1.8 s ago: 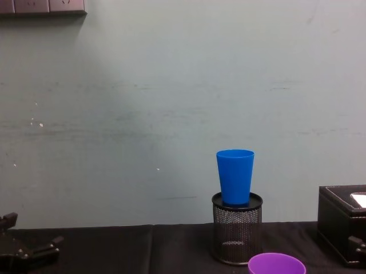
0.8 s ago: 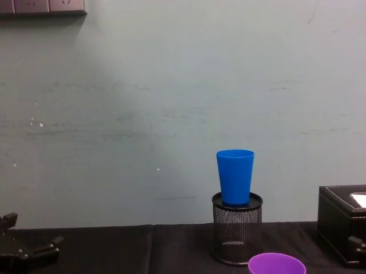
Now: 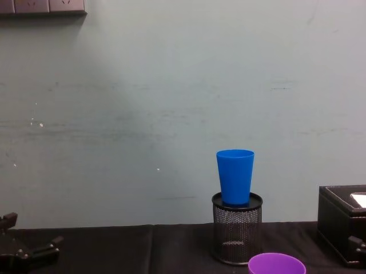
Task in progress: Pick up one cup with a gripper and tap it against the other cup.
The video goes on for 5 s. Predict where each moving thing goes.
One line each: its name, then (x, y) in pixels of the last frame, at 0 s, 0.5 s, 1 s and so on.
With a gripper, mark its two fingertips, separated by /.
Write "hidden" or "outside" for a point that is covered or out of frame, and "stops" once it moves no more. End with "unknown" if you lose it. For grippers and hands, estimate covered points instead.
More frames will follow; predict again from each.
purple plastic cup: (277, 271) (277, 271) (277, 271) (277, 271) (276, 271) (275, 271) (276, 271) (275, 269) (268, 241) (257, 195) (254, 185)
robot's right gripper: (353, 243)/outside (353, 243)/outside (358, 240)/outside outside outside/(310, 269) outside/(289, 259) outside/(283, 258) outside/(279, 259) (241, 238)/(267, 220) (231, 168)/(256, 155) (230, 168)/(254, 155)

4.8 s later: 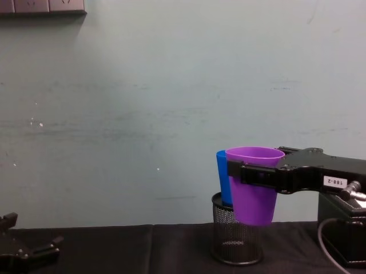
purple plastic cup: (254, 184) (254, 185) (254, 185) (254, 185) (254, 185) (254, 185) (254, 185) (254, 185) (252, 182) (249, 179) (245, 175)
robot's right gripper: (229, 167)/(254, 155) (230, 168)/(254, 155) (230, 168)/(255, 155) (230, 168)/(255, 155) (230, 168)/(255, 155) (230, 168)/(255, 155) (230, 168)/(255, 155) (230, 168)/(255, 155) (226, 183)/(251, 172) (225, 172)/(249, 163) (225, 160)/(248, 152)

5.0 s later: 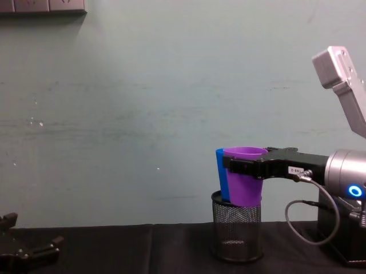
purple plastic cup: (245, 175) (242, 170) (241, 167) stops
robot's right gripper: (225, 160)/(248, 152) (222, 155)/(245, 147) (221, 152)/(244, 144) stops

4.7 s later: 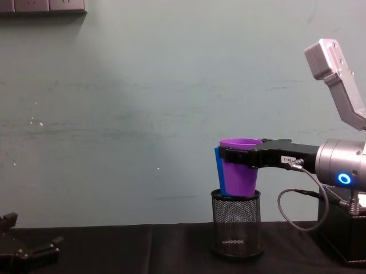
purple plastic cup: (240, 166) (239, 166) (247, 187) (265, 236) (268, 258) (267, 266) (268, 268) (268, 270) stops
robot's right gripper: (221, 152)/(244, 144) (219, 151)/(242, 144) (224, 169)/(250, 160) (243, 230)/(271, 213) (239, 266)/(266, 245) outside/(270, 254) outside/(272, 254) (232, 255)/(272, 228) (285, 215)/(331, 198) (313, 242)/(360, 227) (313, 240)/(360, 225)

